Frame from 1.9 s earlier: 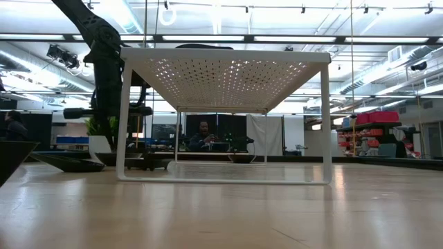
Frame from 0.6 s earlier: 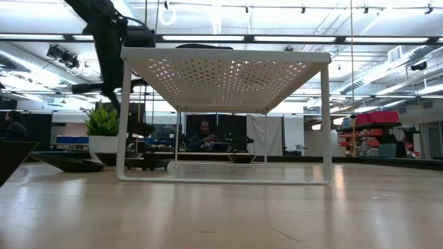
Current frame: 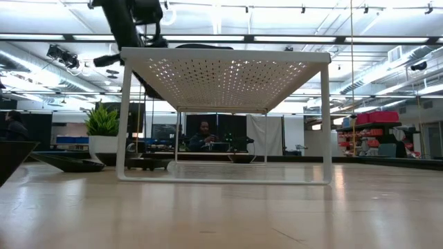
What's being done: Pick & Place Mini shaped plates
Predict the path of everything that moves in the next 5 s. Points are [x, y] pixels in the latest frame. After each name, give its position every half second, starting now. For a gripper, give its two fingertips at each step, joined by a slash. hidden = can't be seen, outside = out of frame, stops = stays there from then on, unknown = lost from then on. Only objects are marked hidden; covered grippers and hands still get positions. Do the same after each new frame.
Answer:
small black square dish: [162, 93] hidden [186, 49] [192, 44] hidden hidden hidden hidden hidden hidden hidden
robot's left gripper: [145, 86]/[145, 86] [161, 60]/[161, 60] [167, 50]/[168, 50] [173, 47]/[173, 47] [179, 59]/[180, 59] [181, 65]/[182, 64] [181, 66]/[182, 65] [179, 67]/[184, 64] [175, 68]/[182, 64] [169, 56]/[175, 49] [165, 54]/[166, 47]

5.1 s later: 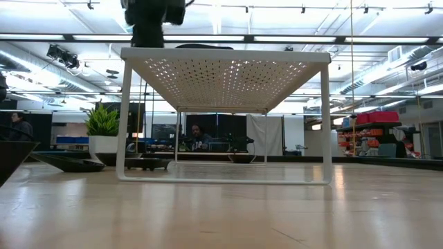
robot's left gripper: [161, 58]/[161, 51] [121, 81]/[120, 75] [91, 109]/[98, 106] [86, 129]/[94, 128] [90, 144]/[98, 143] [92, 151]/[109, 149] [95, 157]/[111, 155] [99, 160]/[114, 158] [101, 159]/[110, 158] [103, 158]/[107, 158] [105, 156]/[106, 156]

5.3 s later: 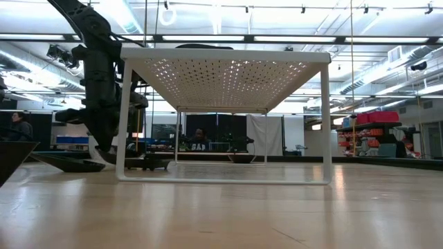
dark glossy shallow dish: [118, 156] [122, 142] [125, 127] [133, 110] [142, 92] [150, 74] [148, 57] [167, 17] [181, 22] [194, 26] [201, 32]
robot's left gripper: [106, 150]/[107, 150] [107, 146]/[107, 146] [114, 124]/[114, 124] [116, 101]/[116, 100] [130, 80]/[130, 79] [125, 71]/[126, 70] [121, 60]/[121, 60] [149, 31]/[149, 31] [168, 34]/[169, 33] [178, 35]/[178, 35] [176, 47]/[177, 46]

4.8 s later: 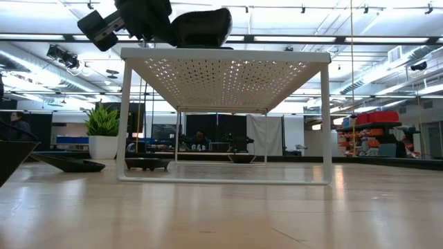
dark glossy shallow dish: [201, 29] [201, 35] [200, 41] [200, 46] hidden hidden hidden hidden hidden hidden hidden
robot's left gripper: [177, 43]/[178, 42] [176, 47]/[178, 46] [175, 49]/[177, 47] [170, 52]/[181, 44] [166, 49]/[179, 39] [145, 31]/[156, 16] [117, 50]/[126, 37] [90, 104]/[102, 97] [105, 129]/[116, 123] [118, 136]/[128, 130] [124, 144]/[134, 138]

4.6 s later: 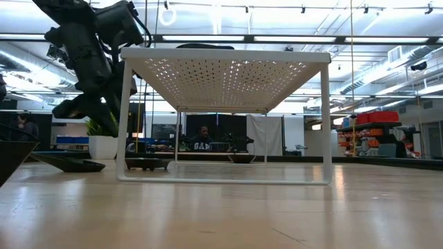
robot's left gripper: [118, 136]/[127, 130] [124, 146]/[134, 140] [126, 153]/[136, 147] [123, 160]/[133, 155] [125, 154]/[135, 148] [110, 144]/[119, 136] [120, 144]/[129, 136] [133, 147]/[142, 138] [127, 160]/[136, 152] [132, 163]/[141, 155] [132, 167]/[142, 159]

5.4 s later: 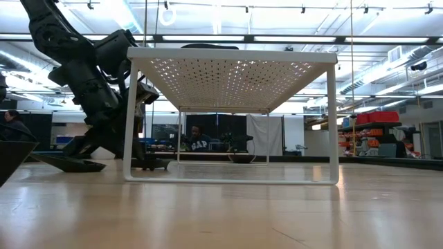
dark footed mini plate: [147, 164] [148, 161] [144, 157] [130, 146] [118, 124] [138, 86] [159, 58] [203, 44] [232, 41] [250, 45] hidden
robot's left gripper: [136, 165]/[142, 160] [139, 162]/[140, 161] [143, 147]/[144, 147] [122, 143]/[123, 143] [107, 124]/[107, 124] [125, 81]/[125, 80] [141, 55]/[141, 54] [192, 40]/[192, 39] [223, 42]/[224, 42] [244, 44]/[244, 43] [251, 62]/[252, 62]

